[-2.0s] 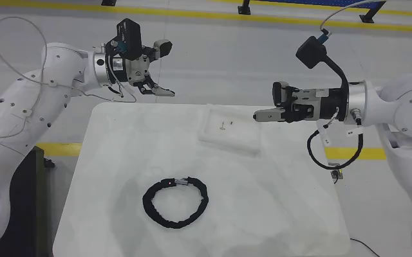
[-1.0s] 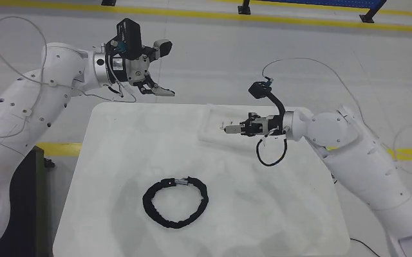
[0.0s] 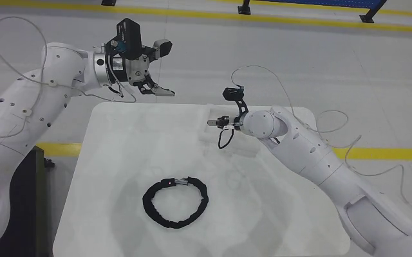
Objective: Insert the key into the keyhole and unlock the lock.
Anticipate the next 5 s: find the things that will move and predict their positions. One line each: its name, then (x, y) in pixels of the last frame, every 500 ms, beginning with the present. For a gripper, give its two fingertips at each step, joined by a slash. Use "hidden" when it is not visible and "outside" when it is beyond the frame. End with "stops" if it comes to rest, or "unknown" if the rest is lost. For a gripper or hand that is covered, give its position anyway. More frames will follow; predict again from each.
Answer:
right gripper: (207, 123)/(220, 121) (206, 125)/(218, 123) (204, 128)/(216, 125) (209, 132)/(215, 125) (211, 131)/(217, 125) (213, 129)/(218, 124) (216, 128)/(219, 123) (217, 133)/(220, 129) (218, 128)/(220, 124) (219, 122)/(221, 119) (217, 128)/(219, 125)

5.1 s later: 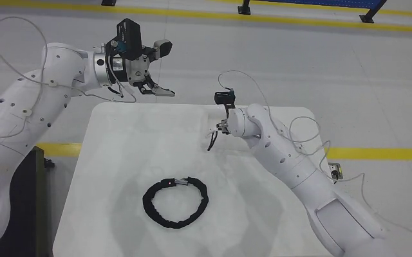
small metal key: hidden (215, 138) (225, 149) (234, 151) stops
left gripper: (171, 44)/(174, 94) (171, 44)/(174, 94) (171, 44)/(174, 94) (171, 53)/(174, 102) (172, 79)/(175, 123) (174, 104)/(175, 144) (175, 124)/(174, 162) (176, 144)/(173, 181) (178, 159)/(174, 193) (181, 166)/(179, 190) (184, 171)/(183, 185)
right gripper: (216, 128)/(219, 125) (215, 142)/(218, 138) (226, 154)/(230, 149) (235, 156)/(239, 150) stops

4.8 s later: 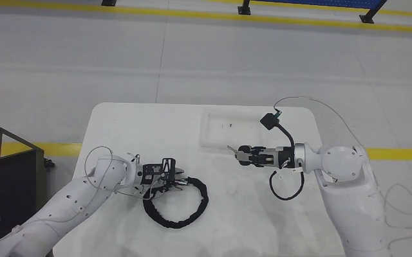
small metal key: (234, 151) (234, 151) (221, 179) (225, 173) (217, 188) (218, 194) (221, 191) (219, 187) (219, 186) (218, 185) (214, 181)
black chain lock: (176, 202) (178, 200) (183, 186) (194, 182) stops
left gripper: (183, 171)/(182, 189) (185, 171)/(185, 178) (192, 166)/(191, 172) (201, 169)/(199, 175) (205, 174)/(202, 180) stops
right gripper: (235, 156)/(239, 150) (235, 156)/(239, 150) (223, 184)/(225, 177) (226, 178)/(230, 172) (219, 194)/(222, 187) (219, 199)/(222, 192) (222, 195)/(225, 188) (221, 192)/(223, 186) (220, 191)/(223, 184) (218, 190)/(221, 183) (214, 186)/(216, 180)

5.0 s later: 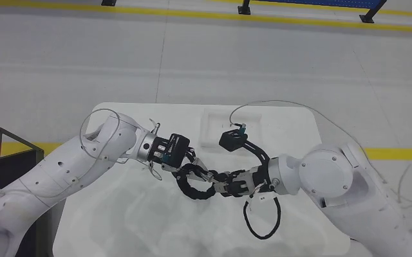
small metal key: (214, 181) (210, 179) (210, 175) (215, 166) (217, 161) (218, 155) (216, 155) (214, 158) (213, 159) (213, 162) (211, 166)
left gripper: (208, 173)/(205, 181) (207, 173)/(205, 181) (205, 170)/(203, 177) (201, 162)/(201, 169) (202, 158)/(203, 167) (203, 153)/(206, 164) (204, 154)/(207, 165) (206, 156)/(208, 167) (207, 157)/(208, 168) (206, 160)/(208, 171) (201, 163)/(202, 175)
right gripper: (214, 186)/(216, 180) (210, 184)/(213, 178) (200, 183)/(219, 171) (214, 188)/(238, 150) (218, 193)/(237, 145) (211, 193)/(230, 145) (209, 193)/(227, 145) (208, 193)/(225, 144) (208, 193)/(225, 143) (211, 190)/(227, 142) (217, 185)/(227, 141)

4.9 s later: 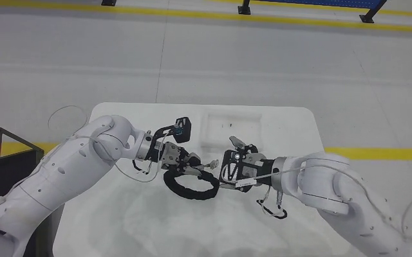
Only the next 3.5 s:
small metal key: (210, 165) (213, 170) (214, 167) (215, 166) (213, 168) (210, 172) stops
left gripper: (200, 163)/(202, 174) (202, 167)/(203, 179) (204, 167)/(205, 179) (204, 166)/(205, 177) (200, 167)/(200, 178) (192, 142)/(191, 166) (183, 90)/(182, 132) (175, 64)/(177, 108)
right gripper: (218, 185)/(230, 137) (213, 182)/(213, 159) (212, 173)/(214, 159) (213, 167)/(218, 157) (220, 172)/(232, 146) (226, 166)/(245, 121) (229, 133)/(247, 88) (228, 102)/(247, 56)

